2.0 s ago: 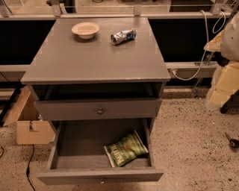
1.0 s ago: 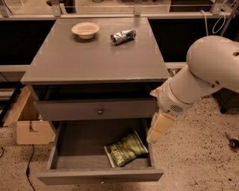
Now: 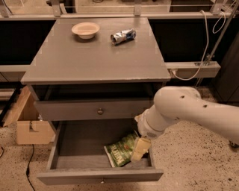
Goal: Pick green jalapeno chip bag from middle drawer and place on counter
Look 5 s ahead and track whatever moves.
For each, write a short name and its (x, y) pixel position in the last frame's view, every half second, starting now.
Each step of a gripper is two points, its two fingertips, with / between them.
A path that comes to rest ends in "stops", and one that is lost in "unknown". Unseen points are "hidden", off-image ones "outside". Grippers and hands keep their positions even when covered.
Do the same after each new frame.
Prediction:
green jalapeno chip bag: (126, 150) (126, 150) (126, 150) (126, 150) (126, 150) (126, 150) (125, 153) (125, 151) (126, 149) (122, 149) (118, 148)
robot gripper: (134, 160)/(135, 118) (123, 164)/(126, 127) (118, 165)/(123, 130) (119, 164)/(123, 130) (122, 160)/(125, 134) (126, 157)/(129, 134) (128, 152)/(129, 141) (128, 149)/(129, 142) (128, 147)/(128, 144) (126, 145)/(126, 141) (124, 144)/(124, 139)

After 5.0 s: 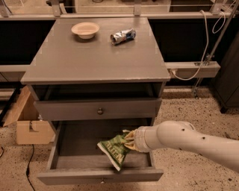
green jalapeno chip bag: (118, 148) (120, 147) (120, 144) (122, 125) (121, 110) (119, 95) (117, 77) (116, 60) (119, 54) (124, 53) (125, 53)
robot gripper: (124, 144)/(124, 139) (126, 143)/(127, 138) (128, 141)/(128, 135) (131, 121)/(132, 115) (130, 105)/(131, 98) (127, 90)/(128, 83) (124, 71)/(125, 65) (121, 52)/(122, 47) (123, 46)/(124, 40) (127, 49)/(134, 35) (128, 59)/(148, 19)

